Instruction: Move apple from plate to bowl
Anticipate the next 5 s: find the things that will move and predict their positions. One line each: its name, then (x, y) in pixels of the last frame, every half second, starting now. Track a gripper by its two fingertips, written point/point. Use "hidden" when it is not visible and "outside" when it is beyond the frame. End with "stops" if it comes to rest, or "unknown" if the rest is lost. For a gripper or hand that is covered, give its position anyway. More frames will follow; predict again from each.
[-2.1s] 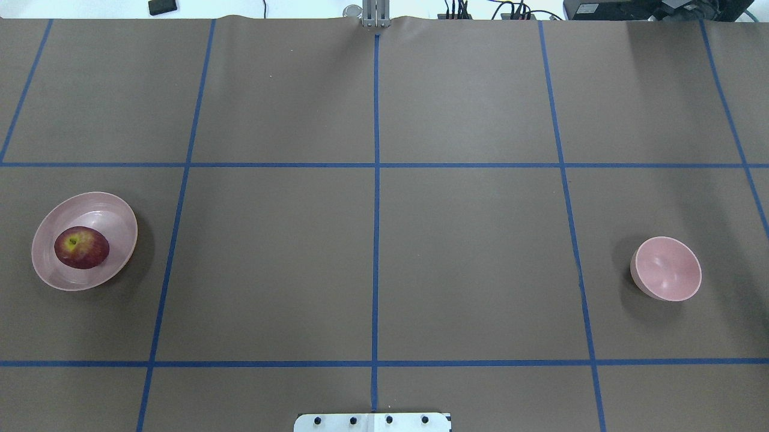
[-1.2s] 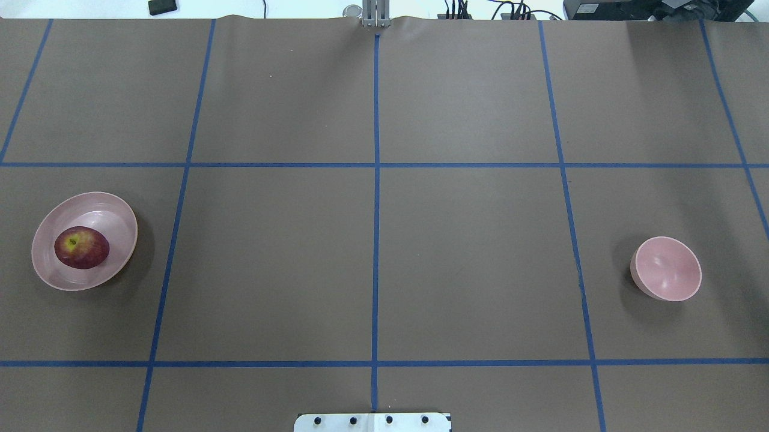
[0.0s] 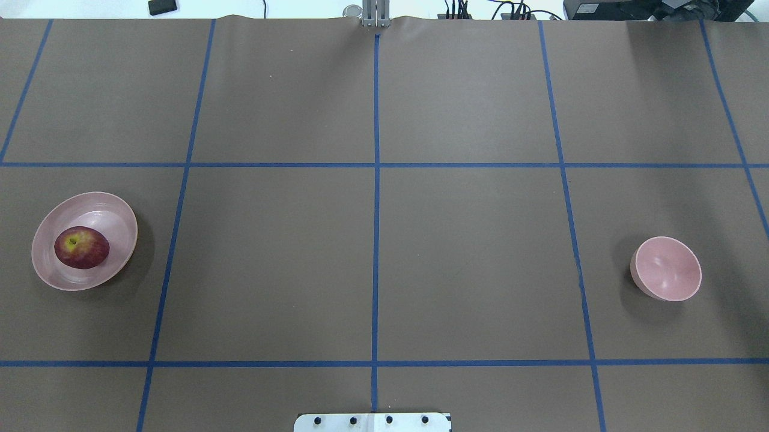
small pink bowl: (666, 269) (666, 269) (666, 269) (666, 269) (666, 269) (666, 274) (663, 276) (649, 240) (635, 210) (624, 186) (610, 167)
robot's left gripper: outside outside outside outside outside/(44, 170) (5, 174)/(52, 176) (23, 187)/(70, 189) (38, 201)/(84, 205) (49, 215)/(94, 219) (54, 222)/(99, 228) (55, 229)/(99, 235)
robot's right gripper: outside (734, 164)/outside (716, 219)/(754, 221) (686, 265)/(721, 259) (677, 275)/(711, 268) (679, 281)/(695, 277) (681, 278)/(682, 277) (666, 248)/(668, 248) (650, 216)/(651, 216) (640, 197)/(641, 198) (630, 183)/(632, 183)

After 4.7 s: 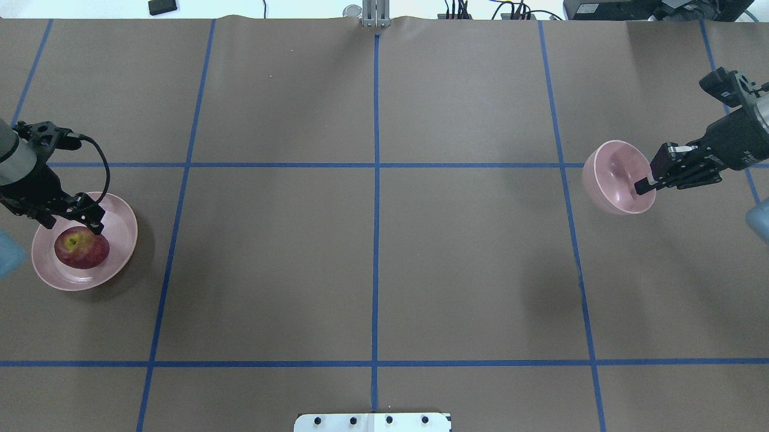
red apple: (82, 247) (82, 247) (82, 247) (78, 250) (78, 242) (87, 213) (96, 185) (117, 159) (132, 145) (155, 141) (184, 140)
small pink bowl: (619, 178) (603, 159) (590, 144) (586, 141) (558, 147) (491, 163) (423, 180) (382, 182) (376, 181) stops
robot's left gripper: (54, 225)/(98, 231) (57, 233)/(101, 239) (61, 241)/(104, 247) (59, 248)/(99, 253) (50, 253)/(88, 257) (45, 225)/(84, 225) (70, 191)/(111, 187) (101, 164)/(142, 155) (118, 152)/(161, 139) (119, 151)/(162, 138) (126, 151)/(169, 137)
robot's right gripper: (636, 190)/(637, 191) (621, 173)/(623, 174) (608, 160)/(610, 161) (605, 158)/(607, 159) (593, 153)/(595, 153) (525, 163)/(526, 163) (445, 191)/(447, 191) (408, 189)/(410, 189) (402, 189)/(404, 189) (389, 182)/(407, 184) (384, 150)/(427, 160)

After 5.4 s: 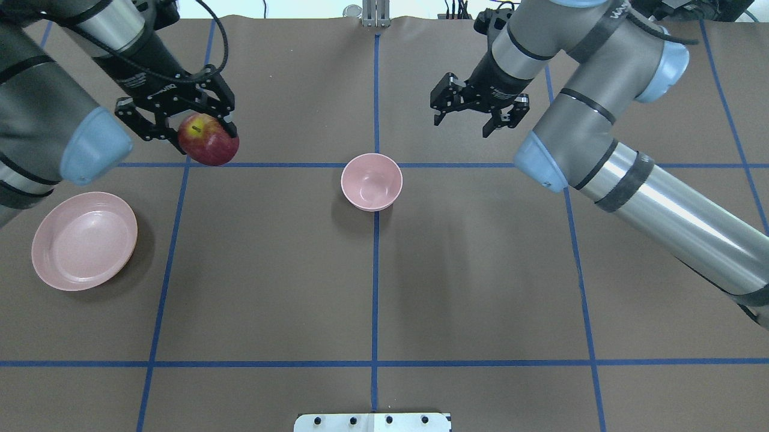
red apple: (208, 139) (299, 134) (351, 154) (367, 172) (370, 178) stops
robot's left gripper: (189, 149)/(232, 134) (286, 136)/(325, 120) (334, 165)/(371, 152) (350, 183)/(386, 172) (352, 184)/(388, 173) (353, 183)/(391, 173) (339, 169)/(382, 161) (228, 125)/(277, 126) (26, 101)/(80, 113) outside outside
robot's right gripper: (438, 122)/(482, 133) (530, 110)/(573, 116) (581, 109)/(625, 114) (591, 110)/(635, 115) (593, 109)/(637, 115) (597, 106)/(641, 111) (603, 97)/(648, 103) (627, 109)/(672, 116) (693, 117)/(740, 118) outside outside

